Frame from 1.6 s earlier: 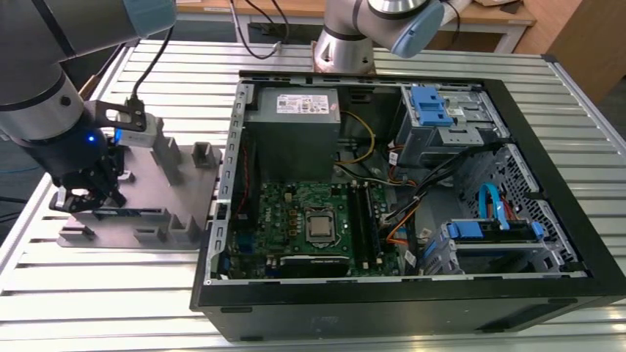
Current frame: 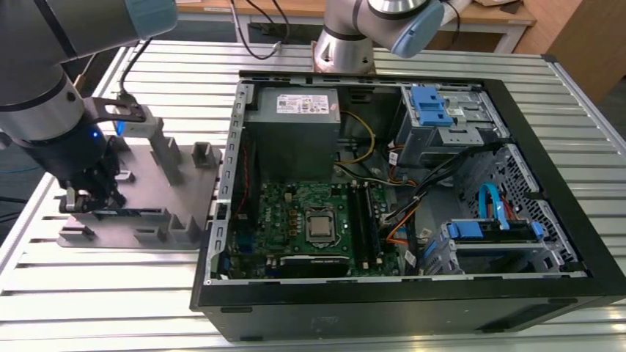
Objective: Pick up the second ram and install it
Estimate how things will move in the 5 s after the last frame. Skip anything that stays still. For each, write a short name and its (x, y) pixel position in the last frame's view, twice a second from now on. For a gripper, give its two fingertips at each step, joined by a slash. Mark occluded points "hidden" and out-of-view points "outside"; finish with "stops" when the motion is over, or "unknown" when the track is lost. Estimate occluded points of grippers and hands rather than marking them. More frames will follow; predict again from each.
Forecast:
gripper: (116, 205)/(116, 205) (116, 205)/(116, 205) (117, 203)/(115, 208) (118, 200)/(114, 211) (120, 202)/(116, 214) (122, 204)/(119, 215) (124, 205)/(121, 217) (125, 208)/(121, 219) (125, 208)/(122, 219) (124, 211)/(123, 215) (124, 212)/(123, 214)

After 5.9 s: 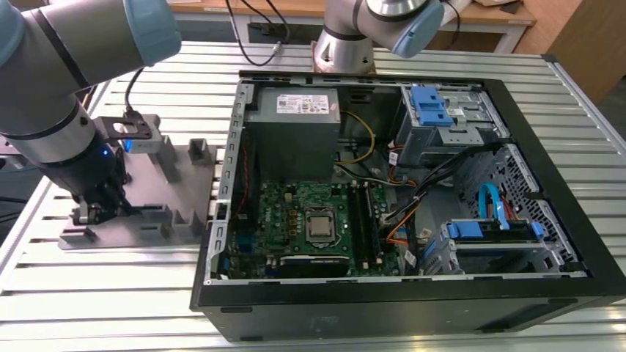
RAM stick: (120, 211) (119, 210) (117, 208) (115, 207) (114, 205) (111, 202) (109, 199) (107, 195) (104, 191) (101, 188) (99, 185)
gripper: (124, 211)/(123, 214) (124, 211)/(123, 213) (124, 211)/(123, 213) (122, 208)/(122, 211) (120, 205)/(119, 208) (118, 202)/(118, 205) (116, 199)/(115, 201) (114, 196)/(113, 198) (110, 191)/(109, 193) (108, 188)/(108, 191) (107, 185)/(106, 188)

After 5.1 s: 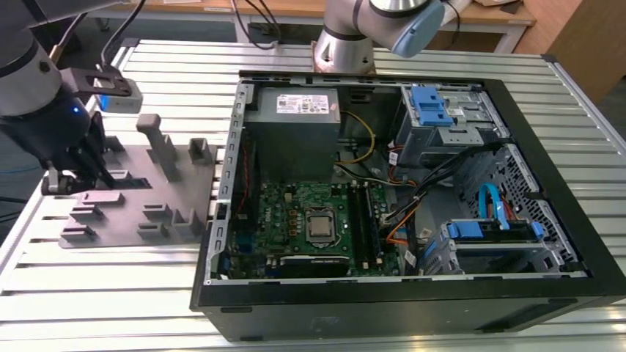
RAM stick: (99, 185) (97, 182) (95, 178) (92, 175) (90, 173) (88, 171) (86, 168) (84, 165) (82, 162) (80, 159) (78, 157)
gripper: (106, 185)/(105, 187) (104, 182)/(103, 184) (102, 179)/(101, 181) (99, 175)/(98, 178) (97, 173)/(96, 175) (96, 171)/(95, 173) (94, 168)/(93, 171) (92, 166)/(91, 168) (90, 163)/(89, 166) (88, 160)/(87, 163) (86, 158)/(85, 160)

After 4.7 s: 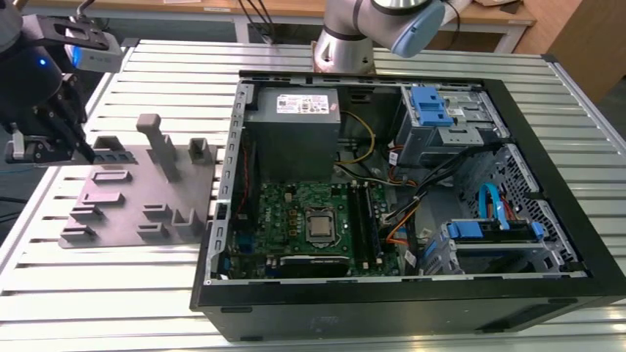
RAM stick: (79, 158) (77, 156) (75, 153) (73, 151) (71, 147) (69, 144) (66, 141) (63, 137) (61, 134) (58, 131) (55, 127)
gripper: (87, 159)/(86, 162) (85, 156)/(84, 159) (83, 154)/(82, 156) (80, 151)/(79, 153) (78, 148)/(77, 150) (76, 145)/(75, 148) (74, 142)/(73, 145) (71, 138)/(70, 141) (69, 135)/(67, 138) (66, 132)/(65, 135) (63, 128)/(62, 131)

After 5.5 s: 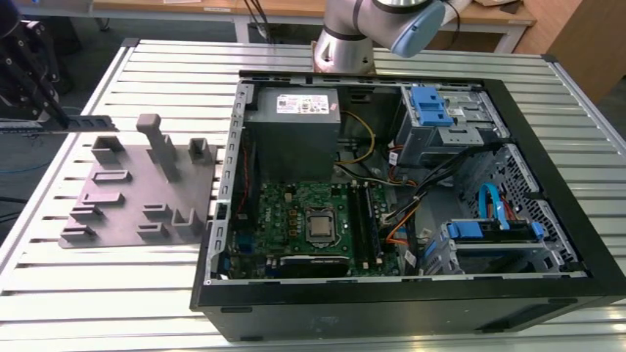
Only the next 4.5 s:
RAM stick: (53, 124) (50, 120) (47, 116) (44, 113) (42, 109) (42, 107) (41, 104) (41, 102) (49, 101) (71, 102)
gripper: (61, 125)/(60, 128) (58, 121)/(57, 124) (55, 118)/(54, 120) (52, 114)/(51, 117) (49, 110)/(48, 113) (45, 105)/(44, 107) (43, 102)/(42, 105) (43, 102)/(42, 105) (59, 102)/(57, 105) (80, 103)/(79, 106)

